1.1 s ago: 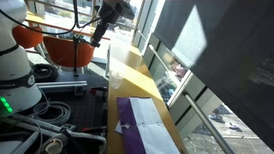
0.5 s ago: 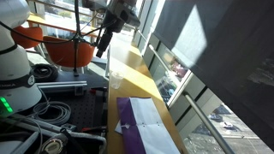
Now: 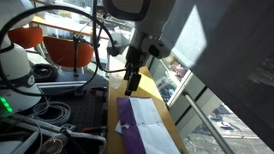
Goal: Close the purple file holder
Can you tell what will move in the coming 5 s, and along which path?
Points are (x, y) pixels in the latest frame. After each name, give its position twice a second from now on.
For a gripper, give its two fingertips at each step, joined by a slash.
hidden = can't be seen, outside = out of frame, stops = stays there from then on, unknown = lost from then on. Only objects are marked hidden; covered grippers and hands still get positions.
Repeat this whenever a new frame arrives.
purple file holder with white papers: (141, 127) (141, 127) (141, 127) (141, 127) (141, 127) (141, 127) (141, 127) (141, 127) (141, 127) (141, 126) (149, 129)
gripper: (128, 95)/(126, 81) (164, 133)/(158, 114) (175, 145)/(167, 125) (176, 151)/(169, 129) outside/(177, 137) outside/(176, 146) outside/(176, 144) outside/(177, 146) outside/(174, 147) outside/(174, 152) (184, 152)/(184, 152)

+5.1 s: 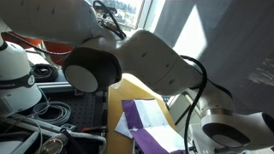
purple file holder with white papers: (152, 130) (154, 134) (157, 138) (154, 138) (147, 134) (141, 130) (143, 131) (147, 131) (147, 130) (146, 130) (145, 130)
gripper: (189, 150)/(189, 150) (209, 140)/(208, 140) (206, 132)/(206, 132) (196, 121)/(196, 121) (181, 106)/(181, 106) (172, 107)/(172, 107) (180, 109)/(180, 109) (183, 108)/(183, 108) (180, 104)/(177, 102) (185, 97)/(175, 91) (178, 114)/(168, 98)

